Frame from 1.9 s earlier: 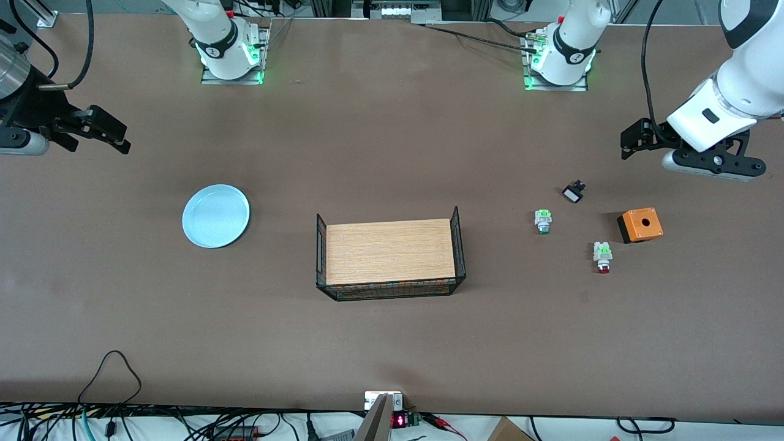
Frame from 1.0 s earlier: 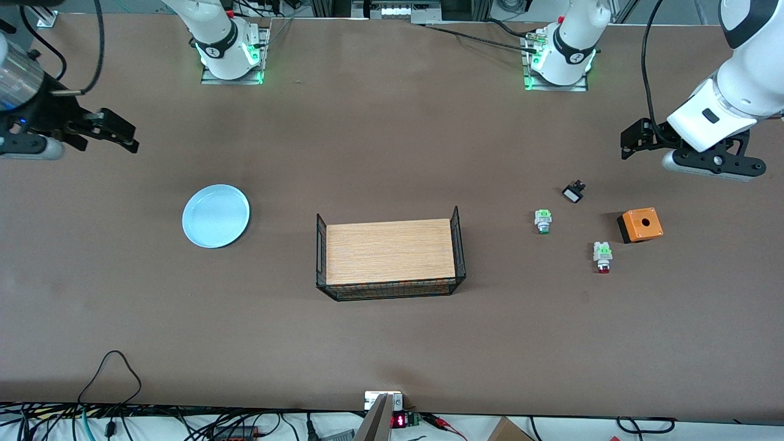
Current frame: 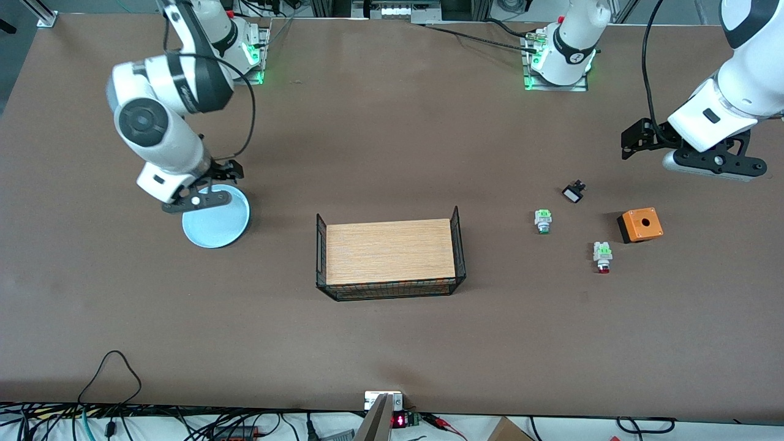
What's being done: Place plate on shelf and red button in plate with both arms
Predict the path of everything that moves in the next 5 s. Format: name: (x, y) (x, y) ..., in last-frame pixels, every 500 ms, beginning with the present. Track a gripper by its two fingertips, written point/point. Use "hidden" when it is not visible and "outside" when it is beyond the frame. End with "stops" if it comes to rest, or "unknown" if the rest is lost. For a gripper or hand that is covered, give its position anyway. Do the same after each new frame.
light blue plate: (216, 216) (216, 216) (216, 216) (216, 216) (217, 220) (213, 236) (251, 235) (312, 210) (360, 194) (380, 215) (393, 230)
robot's left gripper: (625, 156)/(672, 163) (625, 156)/(672, 163) (625, 156)/(672, 163) (625, 156)/(673, 163) (625, 156)/(673, 163) (625, 156)/(673, 163) (625, 156)/(673, 163) (624, 157)/(671, 164) (627, 158)/(674, 164) (625, 162)/(672, 169) (617, 215)/(659, 219)
robot's right gripper: (193, 187)/(231, 181) (219, 206)/(253, 198) (233, 211)/(262, 203) (246, 209)/(252, 208) (246, 210)/(247, 210) (242, 213)/(243, 212) (273, 204)/(274, 204) (332, 174)/(333, 173) (371, 159)/(372, 159) (386, 185)/(387, 184) (394, 197)/(394, 196)

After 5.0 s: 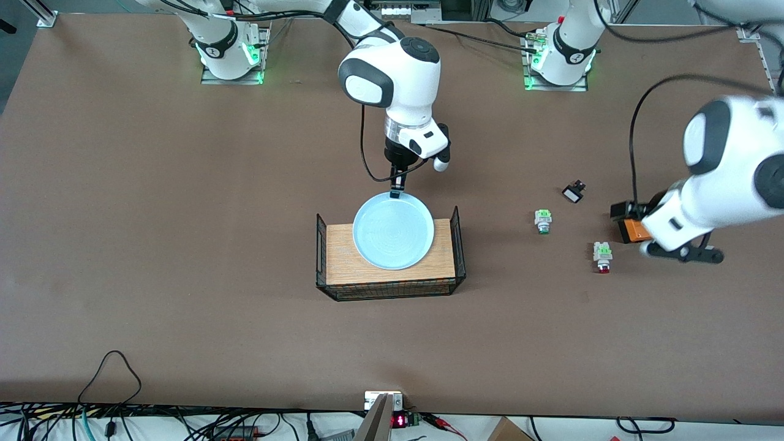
red push button: (603, 256) (603, 256) (603, 256) (603, 256) (604, 255) (593, 241) hidden hidden hidden hidden hidden
robot's left gripper: (616, 217)/(658, 221) (604, 248)/(639, 250) (592, 256)/(625, 257) (591, 254)/(614, 255) (595, 253)/(610, 254) (597, 231)/(614, 234) (510, 206)/(528, 210) (405, 217)/(423, 219) (390, 229)/(406, 230) (379, 224)/(398, 227) (395, 215)/(435, 218)
robot's right gripper: (394, 197)/(394, 196) (396, 205)/(397, 190) (353, 205)/(369, 175) (236, 209)/(274, 180) (149, 191)/(199, 177) (96, 157)/(145, 154) (103, 152)/(148, 151) (82, 145)/(129, 146) (66, 156)/(116, 156) (73, 180)/(122, 179) (74, 156)/(122, 156)

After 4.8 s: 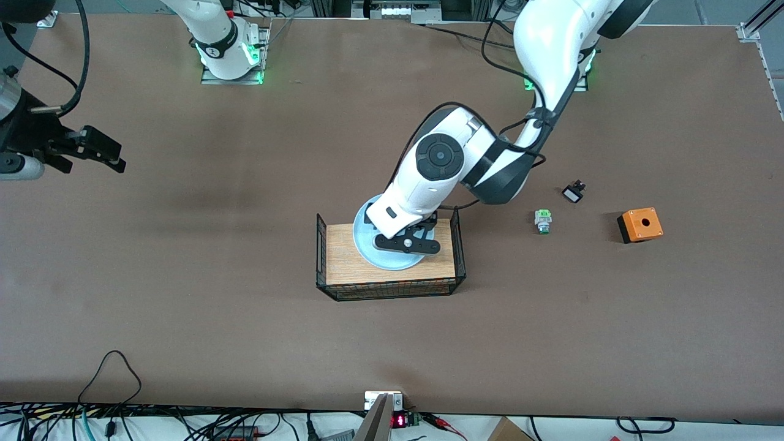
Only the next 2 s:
robot's left gripper: (377, 225)/(410, 229) (457, 192)/(502, 192) (557, 175)/(605, 184) (629, 168)/(677, 174) (637, 163)/(685, 169)
robot's right gripper: (73, 169)/(121, 168) (76, 149)/(124, 149) (71, 144)/(120, 144) stops

